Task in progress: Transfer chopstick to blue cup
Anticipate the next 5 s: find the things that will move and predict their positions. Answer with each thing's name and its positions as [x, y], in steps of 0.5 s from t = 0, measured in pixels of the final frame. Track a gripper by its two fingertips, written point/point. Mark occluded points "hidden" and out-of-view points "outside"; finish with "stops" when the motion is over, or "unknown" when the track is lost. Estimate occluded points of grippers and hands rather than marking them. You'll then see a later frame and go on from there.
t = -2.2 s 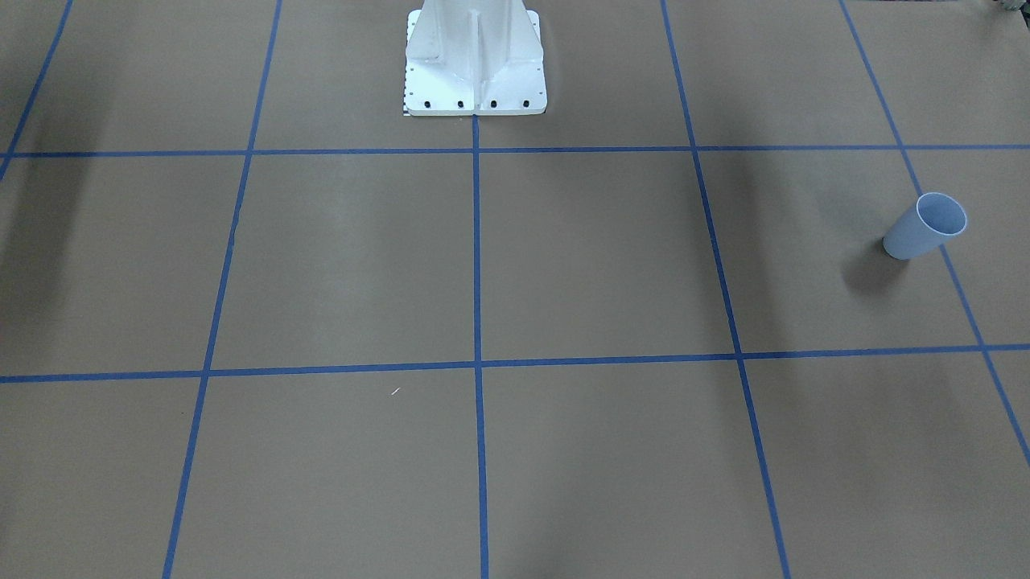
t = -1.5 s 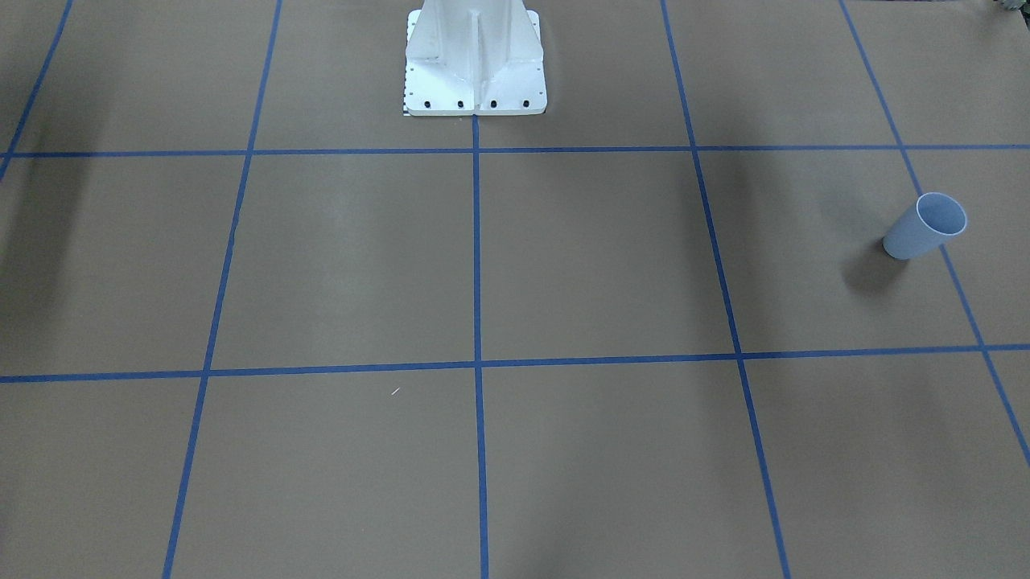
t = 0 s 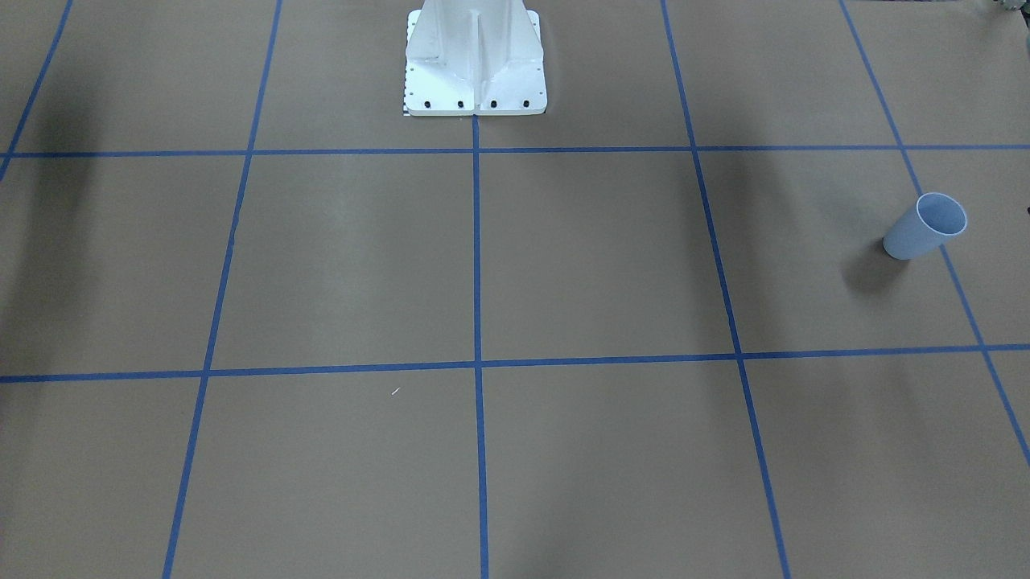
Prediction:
blue cup: [924, 227] [924, 227] [924, 228] [925, 230] [916, 234] [856, 252] [776, 264] [631, 256] [487, 249] [480, 242] [473, 235]
robot's left gripper: outside outside/[978, 221] [1005, 239]/[953, 229] [976, 243]/[940, 236] [945, 239]/[942, 238] [914, 242]/[911, 241] [792, 282]/[788, 281] [597, 281]/[593, 281] [513, 250]/[509, 250] [494, 232]/[490, 232] [505, 228]/[477, 228]

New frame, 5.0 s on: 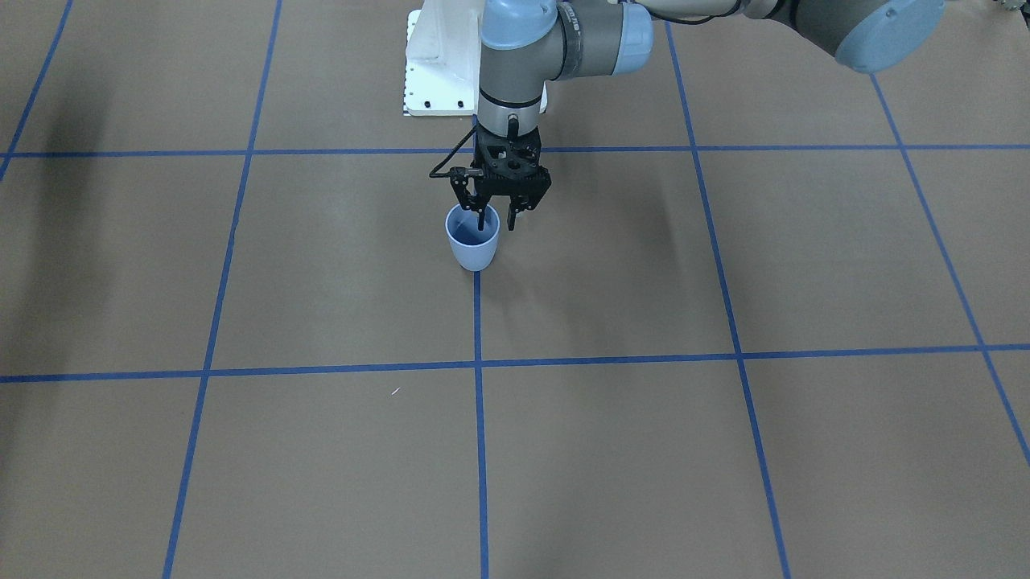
robot's left gripper: [503, 229]/[480, 229] [540, 222]/[478, 219] [738, 270]/[670, 256] outside/[974, 299] outside outside outside stops

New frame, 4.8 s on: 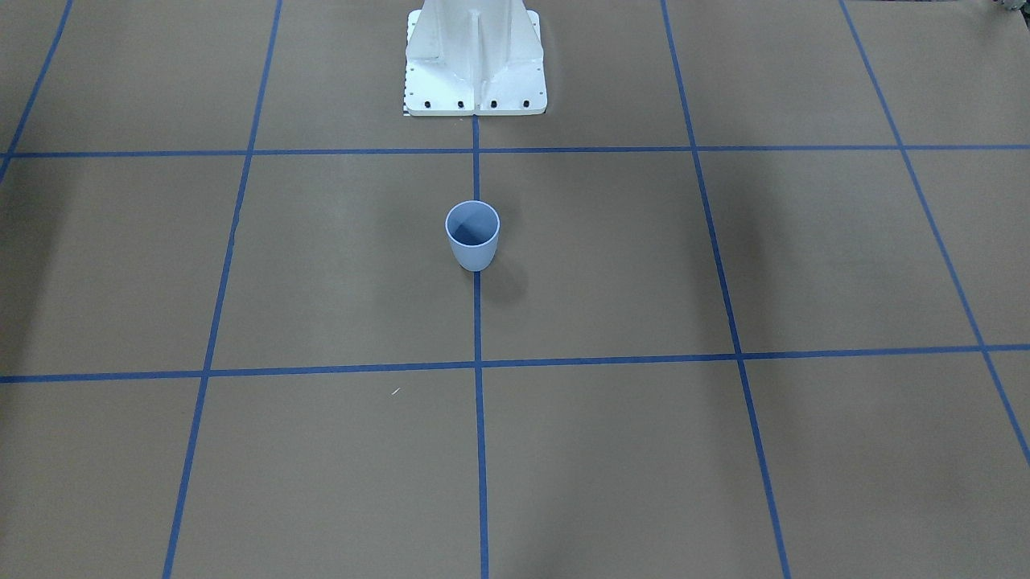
pink chopstick: hidden hidden [103, 275] [303, 252] [374, 237] [438, 223] [446, 223] stops
robot's right gripper: outside outside outside [233, 274]/[226, 272] [366, 240]/[360, 237] [392, 230]/[386, 227] [407, 225]/[401, 222] [434, 227]/[390, 209] [342, 273]/[264, 257] [8, 344]/outside outside

